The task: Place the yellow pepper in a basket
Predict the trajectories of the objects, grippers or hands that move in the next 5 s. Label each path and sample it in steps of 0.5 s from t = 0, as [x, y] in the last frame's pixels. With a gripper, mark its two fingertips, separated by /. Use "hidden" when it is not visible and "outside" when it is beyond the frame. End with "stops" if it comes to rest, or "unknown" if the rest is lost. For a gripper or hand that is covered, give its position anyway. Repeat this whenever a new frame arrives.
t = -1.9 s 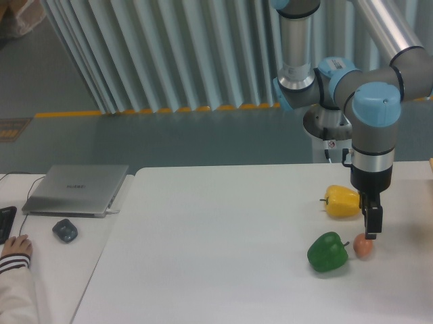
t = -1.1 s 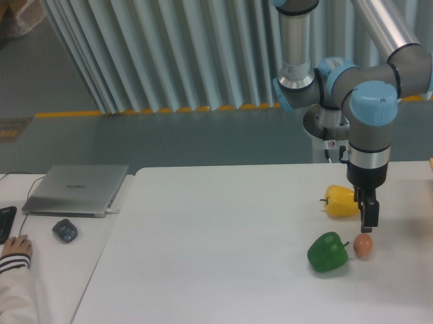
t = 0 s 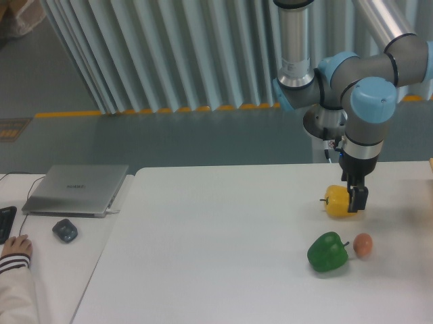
gripper: [353, 210]/[347, 182] [341, 206]/[340, 176] [342, 205]/[344, 175] [351, 208]/[353, 178] [346, 211]/[349, 181] [346, 211]/[348, 181] [344, 210]/[346, 180] [344, 211]/[345, 181] [346, 211]/[347, 182] [343, 212]/[342, 183] [343, 212]/[343, 183]

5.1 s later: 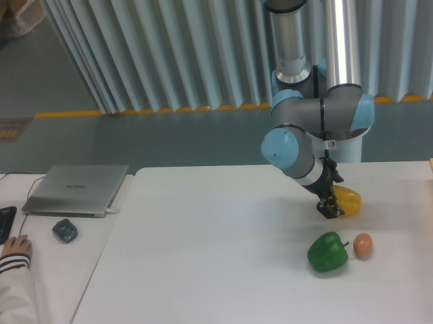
yellow bell pepper: [343, 201] [343, 201] [344, 203] [351, 200] [367, 197] [398, 193] hidden hidden hidden hidden hidden
gripper: [343, 213]/[343, 183] [341, 215]/[341, 186] [342, 211]/[342, 192] [345, 209]/[345, 190] [358, 207]/[359, 188] [400, 199]/[400, 180] outside outside outside outside outside

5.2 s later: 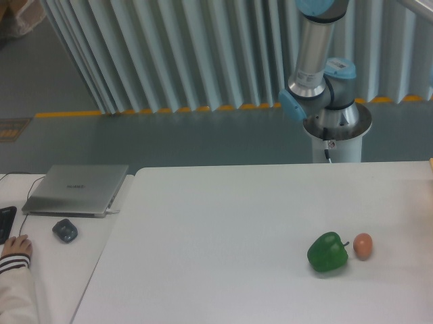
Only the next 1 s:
gripper: outside outside [409, 217]/[398, 189]

